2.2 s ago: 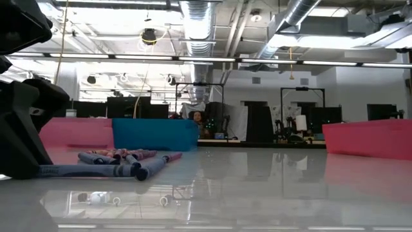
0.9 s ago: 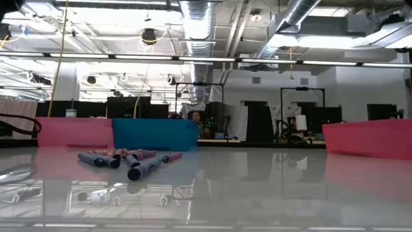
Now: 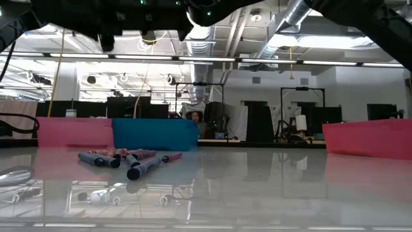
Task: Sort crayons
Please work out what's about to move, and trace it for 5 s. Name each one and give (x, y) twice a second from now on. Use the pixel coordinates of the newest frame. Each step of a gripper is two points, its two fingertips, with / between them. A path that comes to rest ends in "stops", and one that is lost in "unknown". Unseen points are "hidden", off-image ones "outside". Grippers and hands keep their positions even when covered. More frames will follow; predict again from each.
blue crayon: hidden hidden hidden hidden hidden hidden hidden hidden hidden (113, 10) (116, 19)
robot's left gripper: outside outside outside outside outside outside outside outside (98, 7)/(98, 7) (105, 21)/(104, 21) (109, 31)/(109, 30)
robot's right gripper: outside/(40, 9) outside (123, 1)/(122, 9) outside outside outside outside outside/(189, 7) (127, 0)/(139, 16) (121, 9)/(134, 25) outside/(133, 18)

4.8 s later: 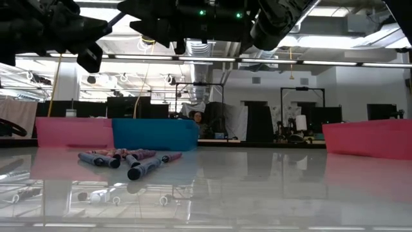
blue crayon: (116, 19) (117, 19) (117, 19) (116, 20) (124, 36) (132, 52) (136, 70) (125, 94) (121, 108) hidden hidden
robot's left gripper: (108, 30)/(108, 30) (109, 30)/(109, 30) (109, 31)/(109, 31) (110, 32)/(110, 32) (113, 39)/(112, 38) (113, 72)/(107, 60) (95, 84)/(87, 71) (82, 81)/(73, 67) (79, 82)/(69, 67) (80, 82)/(70, 68) (74, 80)/(63, 65)
robot's right gripper: (120, 5)/(132, 23) outside/(122, 16) (103, 7)/(117, 24) (108, 18)/(111, 23) (111, 25)/(111, 25) (123, 38)/(123, 38) (138, 64)/(138, 64) (120, 86)/(120, 86) (116, 102)/(117, 103) (116, 110)/(120, 111) (131, 69)/(134, 71)

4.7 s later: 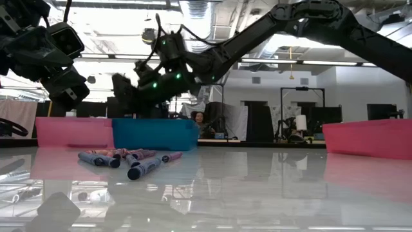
blue crayon: (145, 169) (145, 169) (145, 169) (145, 169) (145, 169) (145, 169) (189, 168) (262, 168) (312, 166) (347, 165) (373, 164)
blue crayon: (90, 159) (90, 159) (90, 159) (90, 159) (90, 159) (86, 159) (83, 140) (82, 110) hidden hidden hidden
blue crayon: (104, 160) (104, 160) (104, 160) (104, 160) (104, 160) (104, 160) (113, 160) (129, 158) stops
blue crayon: (133, 161) (133, 161) (133, 161) (133, 161) (133, 161) (133, 161) (143, 161) (162, 162) stops
pink crayon: (103, 153) (103, 153) (103, 153) (103, 153) (103, 153) (103, 153) (100, 153) (94, 153) stops
robot's left gripper: (80, 82)/(70, 68) (71, 78)/(57, 63) (62, 73)/(43, 59) (75, 97)/(51, 92) (87, 143)/(67, 147) (83, 158)/(66, 161) (59, 183)/(55, 184) (56, 127)/(55, 127) outside outside outside
robot's right gripper: (114, 107)/(119, 109) (163, 17)/(165, 21) outside outside outside outside outside outside outside outside outside

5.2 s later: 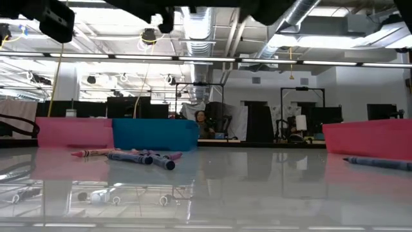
blue crayon: (382, 164) (397, 162) (407, 161) (411, 161) stops
blue crayon: hidden hidden hidden hidden (97, 27) (119, 60) (117, 77) (111, 92) (115, 107) (112, 117) (102, 130)
robot's left gripper: outside outside outside (85, 22)/(82, 19) (91, 70)/(87, 65) (68, 113)/(64, 109) (62, 117)/(58, 113) (53, 122)/(47, 118) stops
robot's right gripper: outside outside outside outside (101, 15)/(101, 15) (127, 54)/(127, 54) (115, 79)/(115, 79) (117, 85)/(117, 85) (113, 100)/(114, 100) (112, 109)/(117, 110) (150, 40)/(155, 42)

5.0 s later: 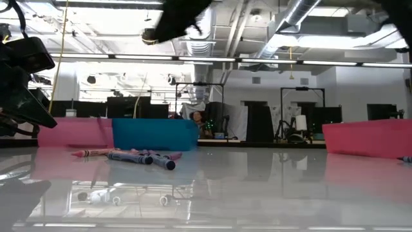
blue crayon: (411, 160) (411, 160) (411, 160) (411, 160) (411, 160) (411, 160) (411, 160) (409, 160) (337, 129) (265, 98) (203, 82)
blue crayon: (102, 130) (85, 133) hidden hidden hidden hidden hidden hidden hidden hidden hidden
robot's right gripper: (150, 40)/(155, 42) (271, 24)/(276, 26) (384, 69)/(389, 67) outside outside outside outside outside outside (280, 104)/(281, 104) (198, 92)/(198, 92)

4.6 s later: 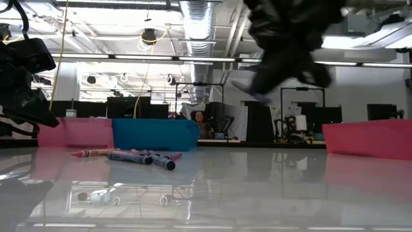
blue crayon: (251, 92) (191, 80) (131, 67) (100, 77) (109, 102) (117, 113) hidden hidden hidden hidden hidden
robot's left gripper: (55, 122)/(50, 118) (55, 124)/(51, 120) (53, 129)/(49, 126) (53, 129)/(49, 126) (53, 130)/(48, 126) (53, 129)/(49, 126) (52, 130)/(47, 127) (52, 130)/(47, 127) (53, 129)/(49, 125) stops
robot's right gripper: (255, 94)/(256, 94) (184, 92)/(184, 93) (108, 64)/(108, 64) (98, 86)/(99, 86) (118, 100)/(118, 100) (117, 102)/(117, 102) (113, 109)/(117, 110) (137, 75)/(142, 76) (182, 70)/(187, 73) (161, 107)/(172, 110) (168, 148)/(180, 149)

